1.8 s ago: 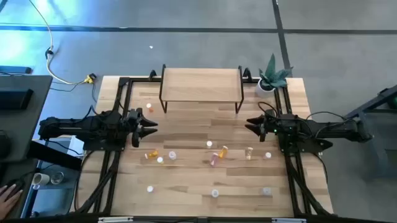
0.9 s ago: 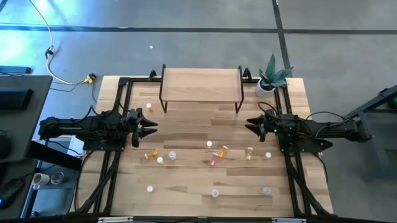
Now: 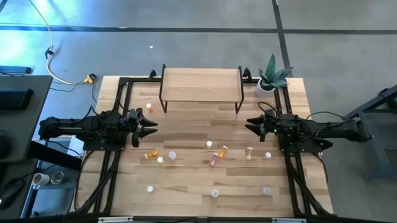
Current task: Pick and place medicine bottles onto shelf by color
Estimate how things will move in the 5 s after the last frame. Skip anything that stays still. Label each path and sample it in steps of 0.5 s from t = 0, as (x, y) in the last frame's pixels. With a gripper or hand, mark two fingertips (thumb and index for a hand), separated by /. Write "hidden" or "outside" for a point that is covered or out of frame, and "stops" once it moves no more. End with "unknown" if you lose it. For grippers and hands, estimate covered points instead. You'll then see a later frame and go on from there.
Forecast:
robot's right gripper: (245, 125)/(246, 120) (245, 125)/(246, 120) (245, 125)/(246, 120) (245, 124)/(246, 120) (245, 122)/(246, 119) (249, 115)/(248, 112) (244, 118)/(245, 112) (234, 124)/(236, 117) (224, 134)/(224, 124) (212, 141)/(212, 130) (209, 146)/(209, 136)

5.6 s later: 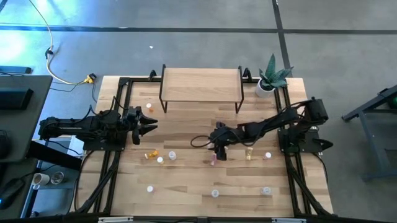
yellow bottle with white cap: (209, 145) (209, 145) (209, 145) (204, 141) (196, 124) (191, 107) (199, 89) (207, 71) (209, 72) (210, 75) (211, 76)
robot's left gripper: (158, 122)/(158, 127) (158, 122)/(158, 127) (158, 122)/(158, 127) (158, 122)/(158, 127) (158, 122)/(158, 127) (158, 122)/(158, 126) (157, 116)/(158, 120) stops
robot's right gripper: (208, 149)/(208, 140) (208, 148)/(208, 142) (208, 147)/(208, 143) (201, 143)/(201, 139) (190, 128)/(191, 124) (188, 104)/(190, 100) (204, 70)/(206, 66) (207, 66)/(210, 63) (207, 74)/(209, 71) (209, 76)/(211, 73) (209, 77)/(212, 73)

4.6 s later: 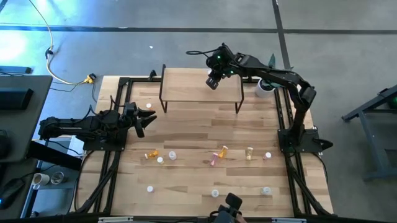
hand on the right: (229, 222)/(238, 214) (229, 222)/(239, 213) (230, 221)/(239, 211) (230, 220)/(239, 210) (232, 220)/(241, 210) (235, 222)/(244, 212) stops
robot's left gripper: (156, 113)/(157, 117) (156, 113)/(158, 117) (155, 113)/(158, 118) (140, 98)/(145, 104) (137, 89)/(143, 95) (138, 90)/(143, 96) (137, 94)/(143, 98) (138, 102)/(144, 105) (143, 104)/(149, 107) stops
robot's right gripper: (209, 76)/(211, 73) (209, 77)/(212, 72) (207, 73)/(211, 67) (205, 63)/(209, 57) (204, 56)/(209, 49) (208, 61)/(212, 54) (210, 64)/(214, 57) stops

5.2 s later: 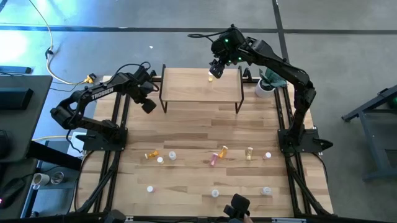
hand on the right: (238, 222)/(246, 214) (238, 222)/(246, 214) (238, 222)/(246, 214) (238, 222)/(246, 214) (238, 222)/(246, 214) (238, 222)/(246, 214) (239, 222)/(247, 214) (242, 221)/(250, 212) (244, 221)/(253, 210) stops
robot's left gripper: (146, 103)/(151, 107) (147, 104)/(151, 109) (148, 104)/(151, 108) (149, 106)/(151, 109) (147, 104)/(149, 107) (144, 88)/(147, 91) (142, 68)/(145, 71) (151, 61)/(155, 64) (167, 65)/(170, 69) (171, 72)/(174, 75) (171, 73)/(174, 76)
robot's right gripper: (210, 64)/(214, 57) (210, 64)/(214, 57) (210, 64)/(214, 57) (210, 64)/(214, 57) (210, 64)/(214, 58) (210, 64)/(214, 58) (210, 64)/(214, 57) (212, 62)/(217, 55) (215, 58)/(220, 52) stops

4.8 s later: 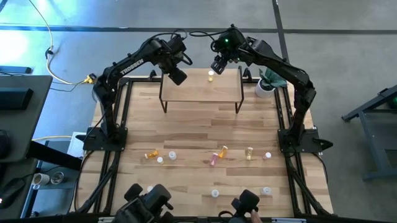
robot's left gripper: (171, 74)/(174, 76) (172, 73)/(175, 76) (172, 73)/(177, 77) (174, 63)/(179, 68) (170, 68)/(173, 73) (170, 95)/(173, 100) (166, 121)/(168, 127) (164, 142)/(164, 148) (166, 149)/(166, 158) (164, 154)/(163, 163) (164, 154)/(163, 163)
robot's right gripper: (215, 58)/(221, 51) (215, 58)/(221, 51) (215, 58)/(221, 51) (218, 57)/(223, 51) (224, 67)/(229, 61) (227, 87)/(233, 82) (226, 104)/(231, 98) (225, 114)/(230, 108) (225, 124)/(230, 118) (225, 157)/(229, 149) (224, 178)/(224, 168)

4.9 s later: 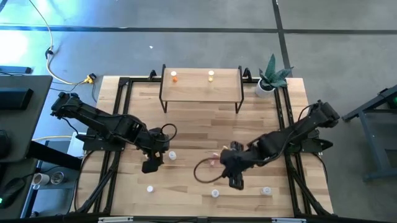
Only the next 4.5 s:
clear bottle with white cap: (215, 193) hidden hidden hidden hidden hidden hidden (209, 126) (222, 86) (232, 67)
robot's left gripper: (164, 154)/(163, 163) (164, 154)/(163, 163) (161, 153)/(161, 162) (161, 153)/(161, 162) (161, 153)/(161, 162) (161, 153)/(161, 162) (162, 147)/(162, 157) (166, 136)/(166, 145) (167, 128)/(168, 138) (170, 120)/(172, 129)
robot's right gripper: (224, 175)/(224, 166) (218, 186)/(216, 175) (218, 197)/(212, 187) (217, 198)/(212, 189) (216, 199)/(211, 190) (216, 196)/(213, 191) (212, 178)/(211, 173) (209, 136)/(210, 130) (222, 85)/(225, 81) (232, 61)/(236, 58)

